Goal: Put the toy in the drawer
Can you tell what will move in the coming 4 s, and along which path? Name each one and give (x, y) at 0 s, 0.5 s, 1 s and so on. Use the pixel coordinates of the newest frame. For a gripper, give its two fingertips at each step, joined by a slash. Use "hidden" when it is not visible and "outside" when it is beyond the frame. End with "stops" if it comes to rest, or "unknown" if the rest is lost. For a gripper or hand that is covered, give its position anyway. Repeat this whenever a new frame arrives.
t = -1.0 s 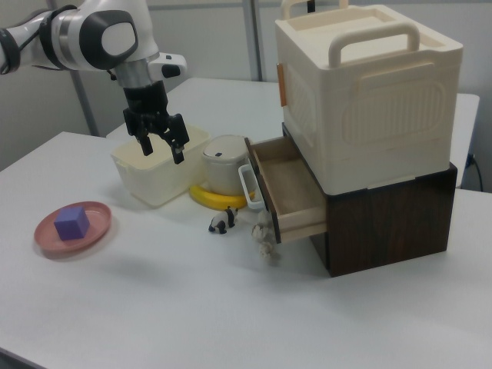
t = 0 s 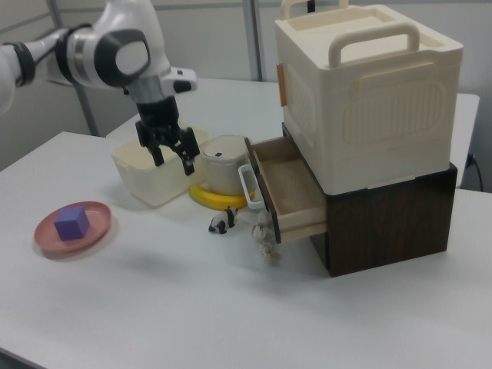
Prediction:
black and white panda toy: (223, 220) (223, 220) (217, 216) (212, 211) (218, 204) (253, 190) (288, 176) (295, 173) (298, 172)
gripper: (190, 173)/(162, 165) (208, 197)/(182, 189) (228, 218)/(204, 211) (229, 227)/(219, 222) (193, 205)/(182, 202) (246, 145)/(233, 142) (290, 171)/(272, 166) (254, 164)/(226, 156) (180, 165)/(150, 158)

